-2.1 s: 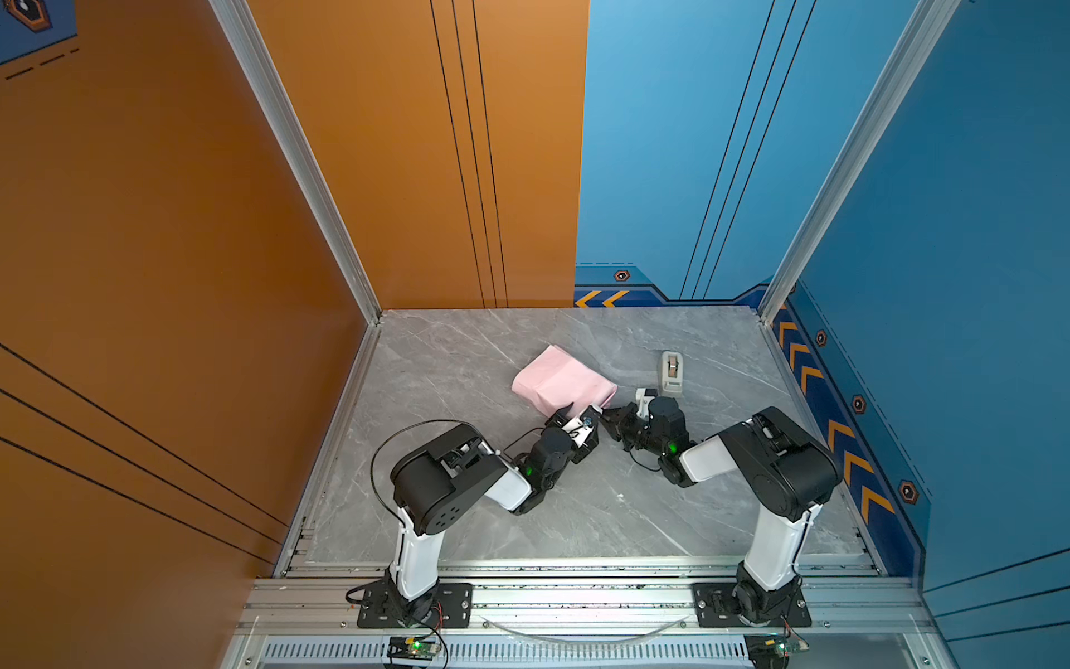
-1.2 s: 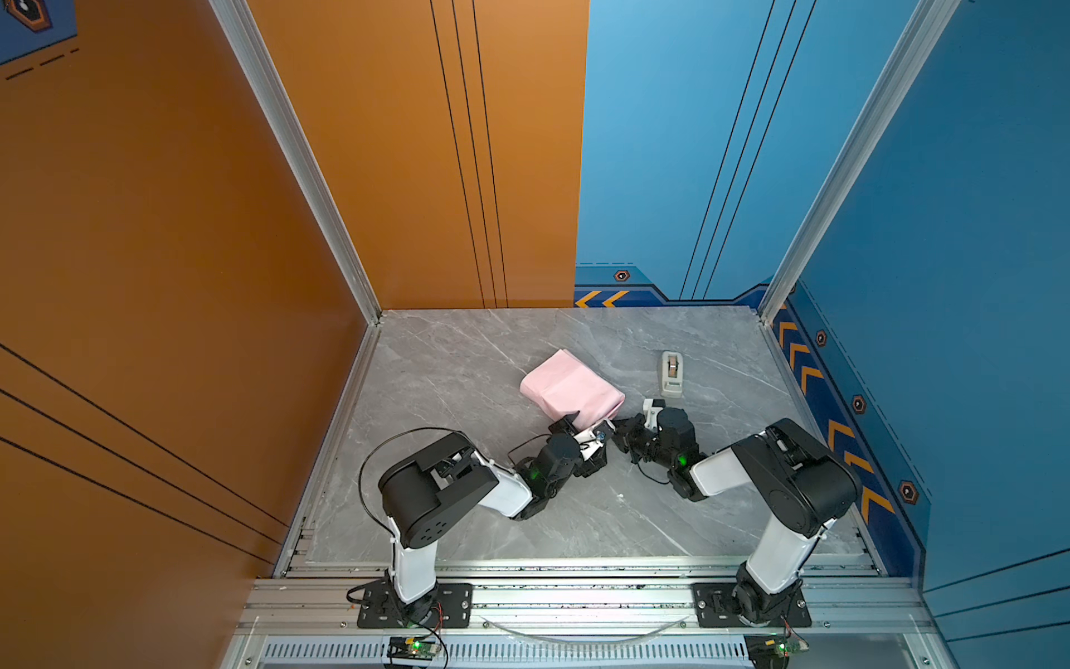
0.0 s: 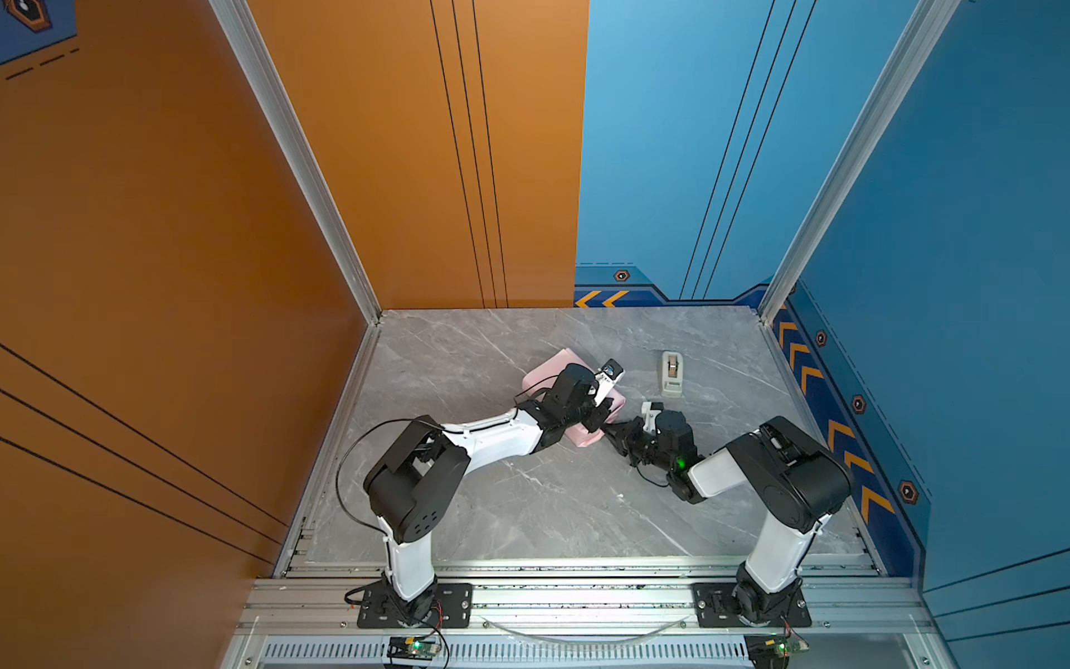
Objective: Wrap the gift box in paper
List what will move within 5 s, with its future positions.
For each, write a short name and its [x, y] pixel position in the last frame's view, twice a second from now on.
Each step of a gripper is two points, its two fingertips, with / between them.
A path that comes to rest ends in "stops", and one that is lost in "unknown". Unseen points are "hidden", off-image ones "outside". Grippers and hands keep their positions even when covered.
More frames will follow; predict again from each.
robot's left gripper: [602, 390]/[611, 399] [606, 400]/[609, 404] [603, 395]/[614, 407] [601, 395]/[610, 405] [594, 394]/[610, 415] [575, 404]/[593, 441] [587, 411]/[602, 448] [584, 412]/[605, 443] [583, 410]/[599, 428] stops
robot's right gripper: [602, 427]/[602, 428] [602, 427]/[602, 428] [602, 427]/[602, 428] [602, 428]/[602, 428] [601, 427]/[602, 427] [600, 424]/[600, 425] [601, 425]/[601, 425] [601, 425]/[601, 425] [602, 421]/[602, 421] [601, 415]/[603, 420] [623, 411]/[628, 418]

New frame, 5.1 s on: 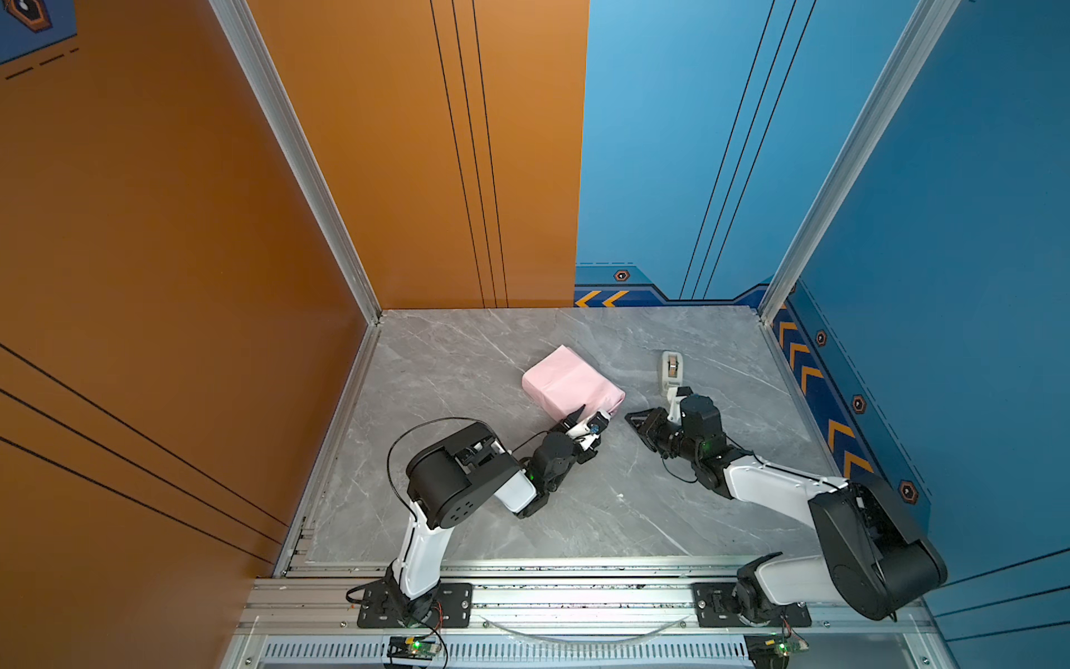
robot's right gripper: [626, 417]/[631, 423] [612, 424]/[613, 425] [606, 418]/[607, 419] [605, 416]/[605, 416] [610, 413]/[615, 419] [616, 379]/[631, 387] [612, 395]/[623, 399] [628, 411]/[637, 417] [605, 424]/[609, 426] [602, 415]/[605, 416] [603, 414]/[605, 416]

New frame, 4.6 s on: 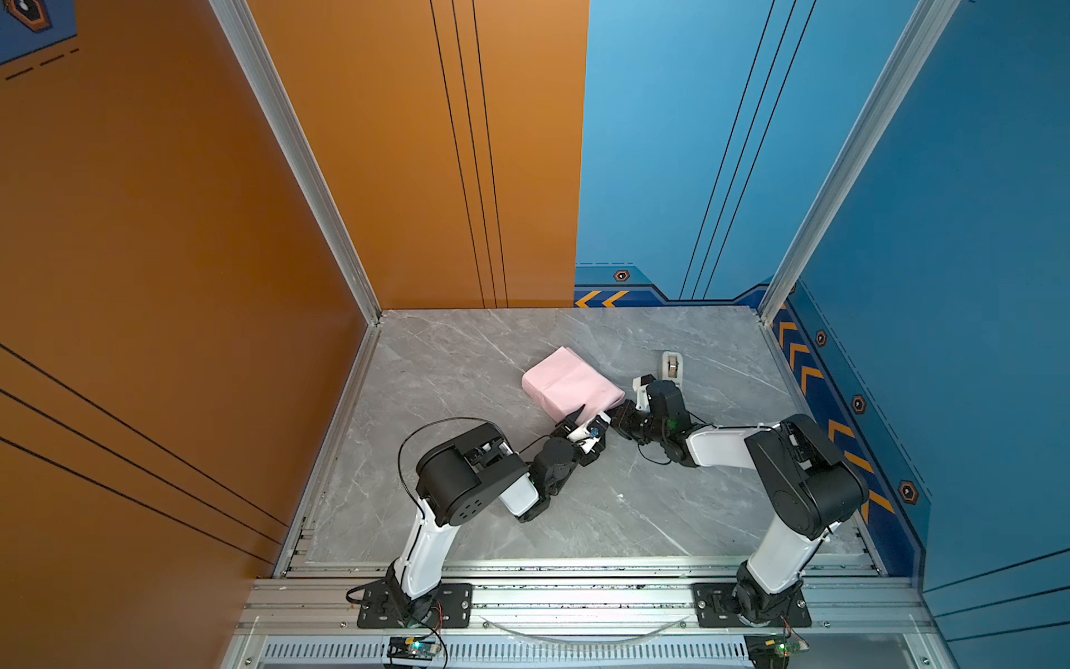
robot's right gripper: [602, 414]/[605, 416] [604, 415]/[606, 416] [609, 415]/[611, 417] [638, 402]/[643, 407] [680, 363]/[688, 369] [681, 365]/[690, 371] [676, 368]/[684, 374] [669, 372]/[676, 378] stops

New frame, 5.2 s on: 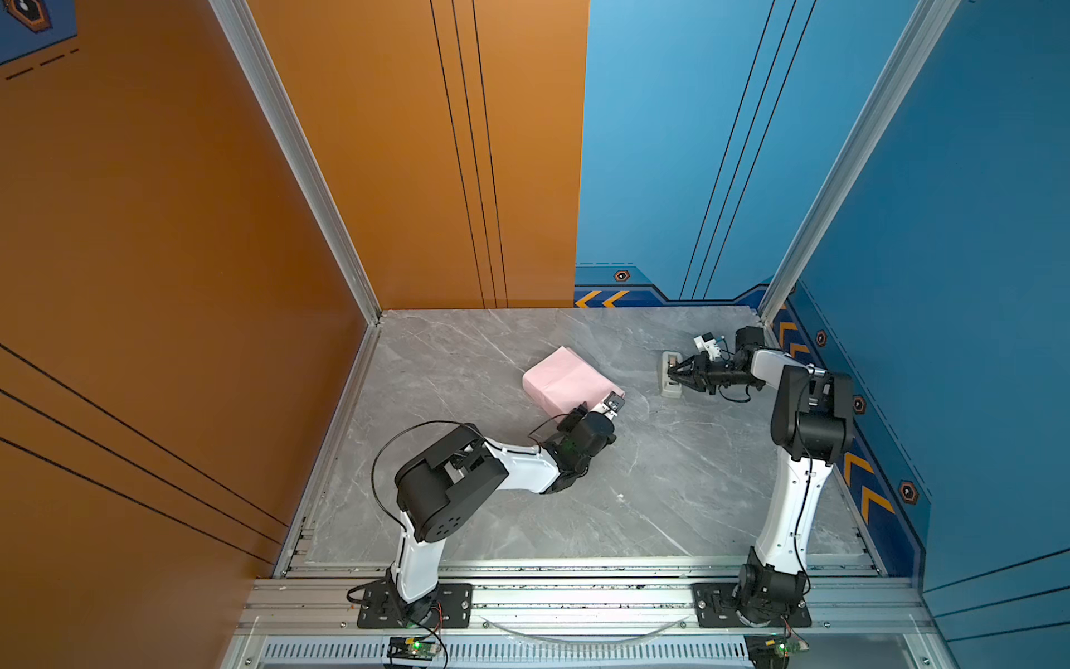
robot's right gripper: [668, 371]/[671, 377] [669, 373]/[671, 376] [670, 374]/[671, 376] [669, 375]/[669, 375] [670, 373]/[670, 374] [674, 369]/[674, 369] [676, 384]/[676, 384] [673, 397]/[674, 398] [675, 401]/[676, 401] [680, 404]/[680, 405] [683, 405]/[683, 406]

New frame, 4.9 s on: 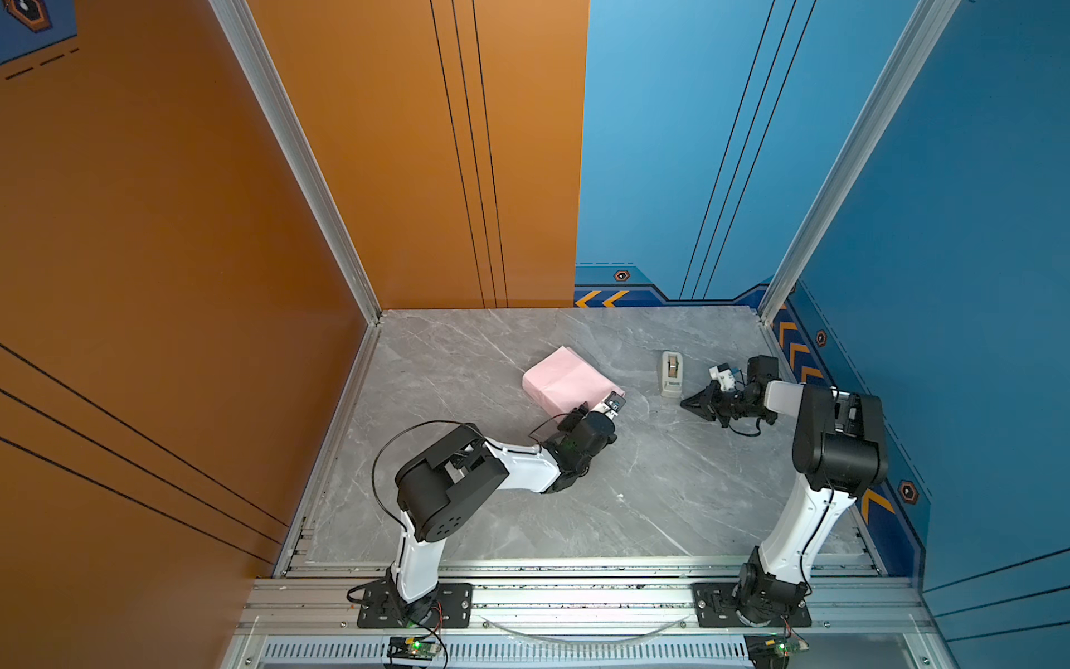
robot's right gripper: [683, 405]/[683, 405] [684, 406]/[685, 406] [688, 417]/[688, 418] [686, 403]/[687, 403] [644, 404]/[644, 404] [619, 416]/[619, 415] [614, 417]/[614, 417] [610, 415]/[611, 415] stops

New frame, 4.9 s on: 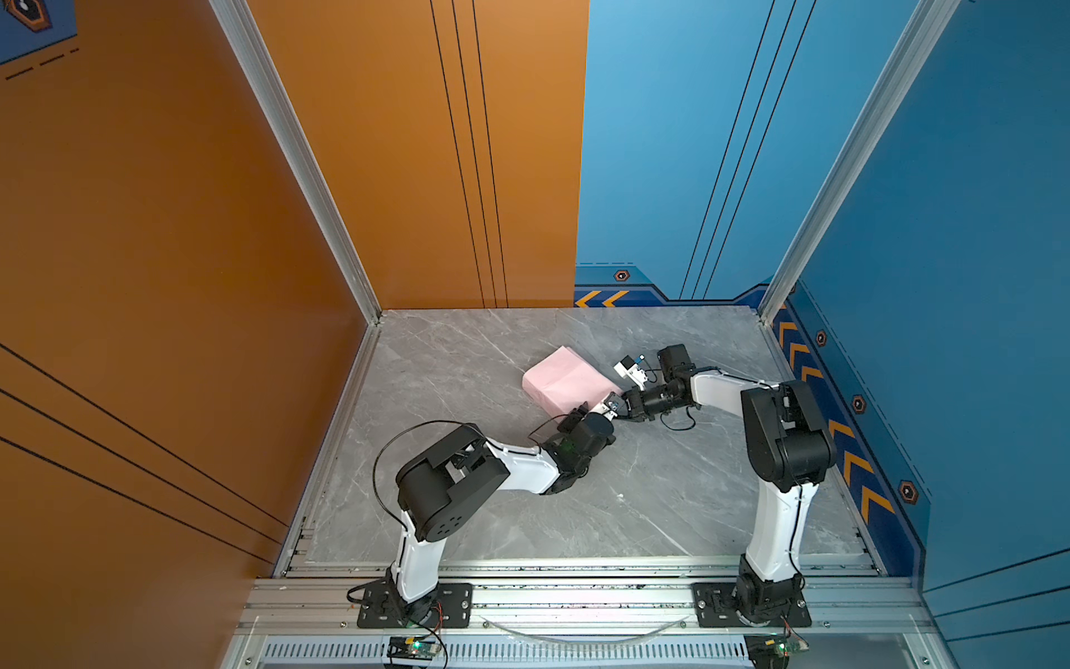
robot's right gripper: [604, 415]/[605, 415] [603, 414]/[605, 415] [606, 419]/[611, 422] [620, 417]/[626, 421] [610, 412]/[610, 412] [607, 411]/[607, 411] [606, 411]/[607, 411] [611, 416]/[611, 417] [603, 413]/[603, 413] stops

